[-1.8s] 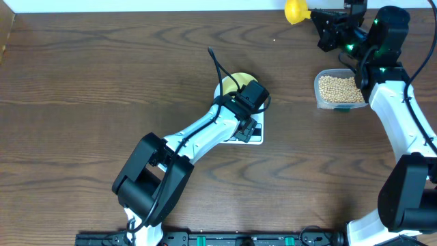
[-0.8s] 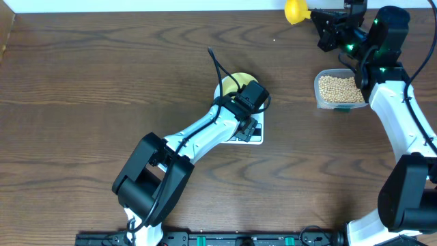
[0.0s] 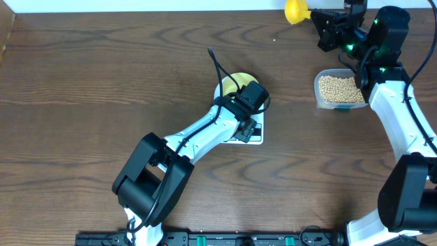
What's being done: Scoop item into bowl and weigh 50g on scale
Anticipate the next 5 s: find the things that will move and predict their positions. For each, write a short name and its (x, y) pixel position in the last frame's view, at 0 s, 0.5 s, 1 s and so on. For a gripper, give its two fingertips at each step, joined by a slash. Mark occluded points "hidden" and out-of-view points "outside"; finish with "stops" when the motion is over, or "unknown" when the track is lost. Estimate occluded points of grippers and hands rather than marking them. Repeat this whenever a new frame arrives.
robot's left gripper: (220, 118)/(242, 130) (220, 118)/(242, 130) (220, 118)/(242, 130) (220, 118)/(242, 130) (219, 114)/(242, 126) (218, 114)/(241, 126) (218, 115)/(241, 127) (220, 115)/(243, 127) (218, 101)/(242, 122) (196, 93)/(219, 115) (201, 92)/(223, 113)

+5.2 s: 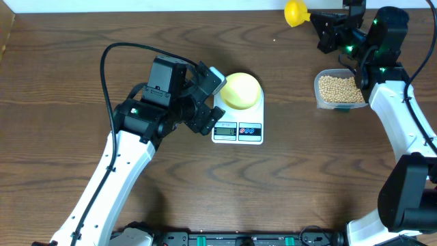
yellow scoop: (299, 14) (299, 18) (300, 24) (314, 21) (355, 44) (367, 69) (356, 81) (354, 85) (345, 88) stops
robot's right gripper: (312, 17)/(312, 17) (312, 20)/(312, 20) (312, 24)/(312, 24) (327, 16)/(327, 16) (370, 40)/(370, 40) (371, 57)/(371, 57) (357, 69)/(357, 69) (354, 76)/(354, 76) (341, 80)/(341, 80) (340, 83)/(340, 83) (346, 86)/(346, 86)

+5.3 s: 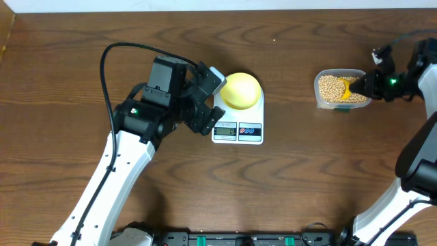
yellow scoop: (345, 87) (350, 86) (353, 82) (354, 75) (352, 67) (339, 61) (317, 57) (288, 60) (265, 65) (254, 69) (249, 71)
robot's right gripper: (351, 88)/(351, 88) (356, 89)/(356, 89) (365, 85)/(365, 85) (368, 78)/(368, 78) (368, 72)/(368, 72) (355, 64)/(355, 64) (330, 58)/(330, 58) (300, 60)/(300, 60) (275, 64)/(275, 64) (264, 69)/(264, 69) (262, 70)/(262, 70)

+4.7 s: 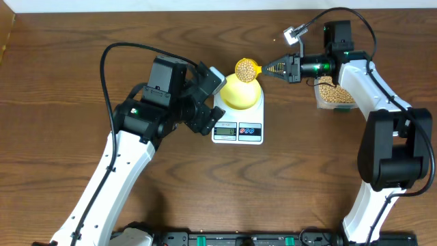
yellow scoop: (251, 70) (248, 71) (245, 73) (245, 73) (245, 72) (243, 72) (242, 72) (241, 68) (245, 53) (259, 31) (288, 15)
robot's right gripper: (263, 69)/(263, 69) (258, 71)/(258, 71) (255, 73)/(255, 73) (255, 73)/(255, 73) (256, 73)/(256, 73) (254, 74)/(254, 74) (254, 74)/(254, 74) (252, 74)/(252, 74) (252, 55)/(252, 55) (269, 33)/(269, 33) (297, 19)/(297, 19)

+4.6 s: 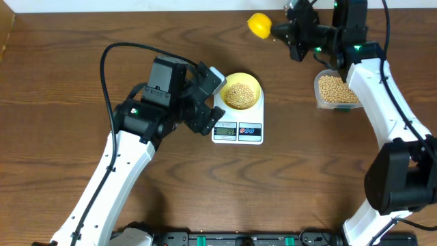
yellow scoop: (262, 26) (295, 12) (322, 13) hidden (365, 79) (361, 83) (357, 88) (353, 92) (351, 93) hidden hidden
robot's right gripper: (272, 31)/(272, 31) (303, 18)/(303, 18) (335, 22)/(335, 22) (367, 52)/(367, 52) (368, 69)/(368, 69) (359, 81)/(359, 81) (355, 86)/(355, 86) (355, 84)/(355, 84) (352, 86)/(352, 86) (351, 86)/(351, 86) (348, 90)/(348, 90)

